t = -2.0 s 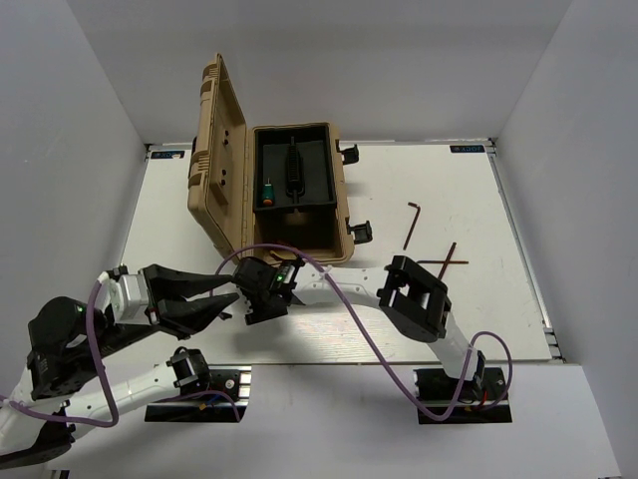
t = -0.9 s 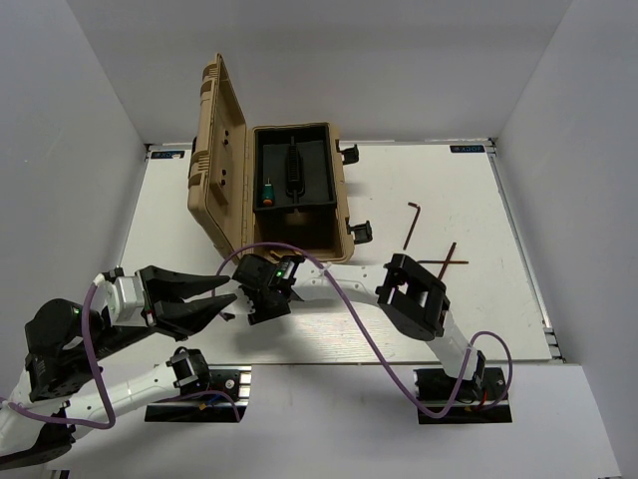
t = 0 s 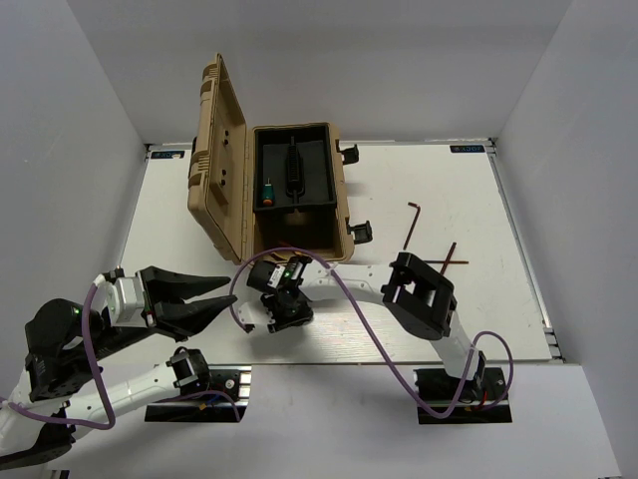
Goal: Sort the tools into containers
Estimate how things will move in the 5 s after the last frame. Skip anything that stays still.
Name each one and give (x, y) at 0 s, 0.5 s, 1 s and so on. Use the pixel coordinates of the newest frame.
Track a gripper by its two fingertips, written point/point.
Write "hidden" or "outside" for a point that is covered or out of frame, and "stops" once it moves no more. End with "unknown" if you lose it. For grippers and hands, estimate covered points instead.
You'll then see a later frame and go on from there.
stubby green screwdriver: hidden (293, 306) hidden hidden (272, 175) (279, 190) stops
thick brown hex key: (443, 274) (443, 274) hidden hidden hidden (443, 274) (443, 274) (443, 274) (443, 274) (441, 269) (420, 226)
robot's left gripper: (233, 278)/(238, 294) (239, 275)/(244, 291) (242, 270)/(247, 286) (251, 276)/(252, 281) (274, 272)/(282, 289) (303, 284)/(303, 284) (341, 301)/(343, 319) (340, 305)/(339, 325) (342, 309)/(341, 328) (342, 310)/(342, 329) (334, 306)/(334, 326)
robot's right gripper: (298, 324)/(295, 316) (284, 339)/(278, 331) (323, 247)/(323, 236) (283, 180)/(289, 173) (263, 185)/(277, 172) (310, 148)/(310, 148) (430, 220)/(437, 220) (443, 254)/(454, 257) (438, 269)/(448, 272) (444, 273)/(444, 273) (422, 203)/(423, 203)

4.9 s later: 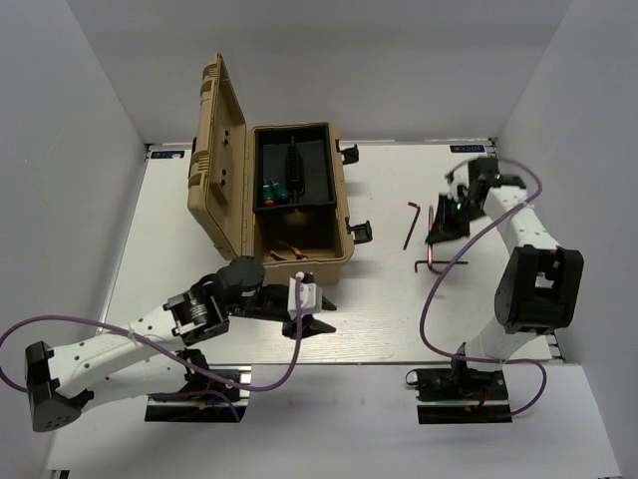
thick brown hex key: (431, 242) (362, 138) (311, 139) (310, 174) stops
short brown hex key: (413, 224) (413, 224) (413, 224) (413, 224) (413, 224) hidden (413, 224) (413, 224) (413, 224) (413, 235) (397, 247)
robot's left gripper: (337, 311)/(336, 330) (322, 288)/(326, 307) (313, 276)/(320, 294) (323, 270)/(330, 289) (361, 258)/(366, 269) (421, 235)/(431, 248) (408, 226)/(420, 235) (403, 223)/(415, 230) (403, 230)/(415, 237) (404, 232)/(410, 235) (396, 236)/(398, 237)
robot's right gripper: (427, 242)/(428, 242) (356, 133)/(357, 133) (308, 140)/(308, 140) (305, 155)/(311, 157) (380, 134)/(380, 134) (465, 241)/(469, 242) (470, 256)/(471, 256) (462, 259)/(463, 259) stops

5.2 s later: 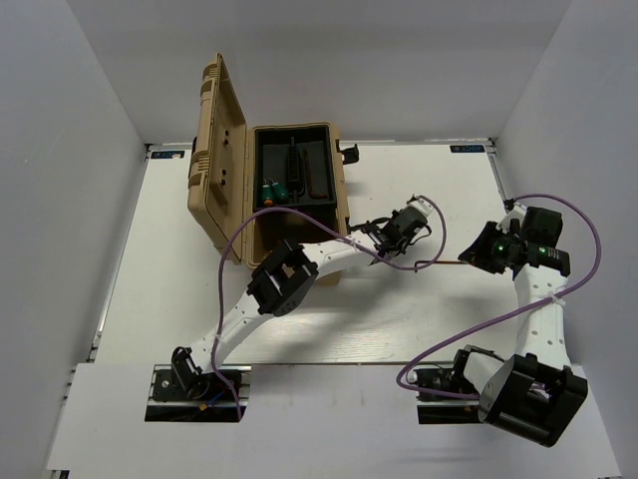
short brown hex key: (392, 251) (379, 259) (382, 262) (387, 261) (391, 261) stops
robot's left gripper: (395, 237)/(396, 238) (377, 256)/(379, 257) (385, 254)/(391, 259) (392, 257)/(393, 257) (390, 262)/(391, 263) (400, 254)/(401, 254) (403, 247)/(404, 247) (399, 250)/(399, 250) (391, 262)/(397, 268) (393, 265)/(394, 265) (392, 265)/(392, 265)
robot's right gripper: (461, 257)/(462, 257) (460, 256)/(462, 257) (460, 256)/(461, 257) (460, 256)/(462, 257) (454, 254)/(458, 255) (448, 256)/(452, 257) stops

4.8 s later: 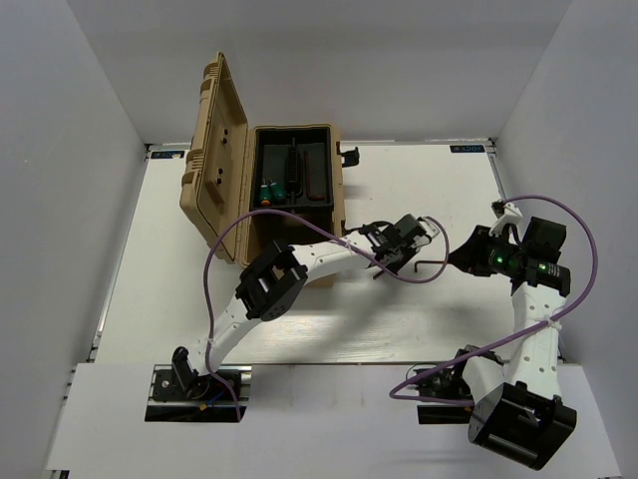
short brown hex key: (395, 263) (396, 256) (396, 239) (353, 184) hidden hidden (314, 171) stops
robot's left gripper: (393, 265)/(393, 265) (395, 258)/(396, 258) (405, 238)/(405, 239) (366, 162)/(366, 162) (319, 155)/(319, 155) (307, 160)/(323, 165) (306, 183)/(324, 197) (295, 234)/(310, 254) (290, 237)/(305, 258) (285, 243)/(299, 264) (283, 246)/(298, 267)
robot's right gripper: (447, 256)/(452, 257) (447, 256)/(452, 257) (447, 256)/(452, 257) (447, 256)/(452, 257) (445, 256)/(453, 257) (437, 267)/(450, 265) (445, 280)/(453, 266) (447, 262)/(453, 246) (443, 266)/(446, 252) (443, 264)/(444, 259) (442, 266)/(442, 266)

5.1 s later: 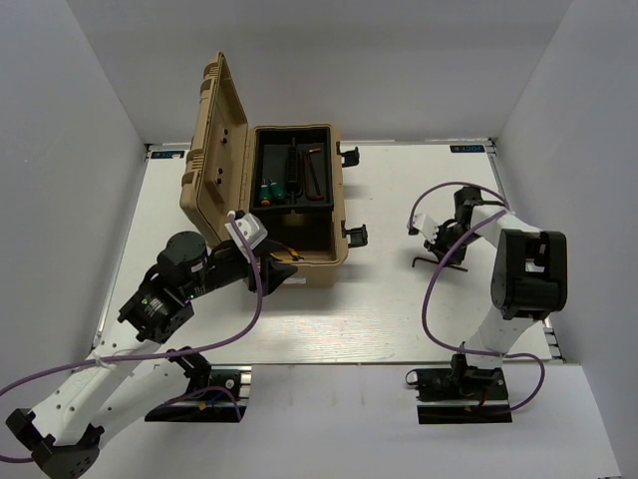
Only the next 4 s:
tan toolbox with hinged lid: (268, 191) (268, 191) (268, 191) (268, 191) (268, 191) (268, 191) (277, 190) (292, 192) (295, 202)
long thin hex key: (439, 263) (428, 244) (378, 157) (315, 159) (311, 172) (311, 173) (311, 173) (311, 173) hidden
robot's left gripper: (283, 246)/(297, 267) (281, 247)/(296, 268) (273, 243)/(288, 267) (235, 228)/(254, 254) (152, 213)/(184, 218) (124, 207)/(150, 198) (178, 185)/(196, 182) (277, 191)/(297, 199) (258, 195)/(285, 218)
robot's right gripper: (441, 266)/(441, 266) (432, 249)/(432, 249) (382, 161)/(382, 161) (315, 160)/(315, 160) (313, 165)/(320, 168) (322, 163)/(322, 163) (375, 196)/(375, 196) (397, 208)/(397, 208) (401, 227)/(422, 217)

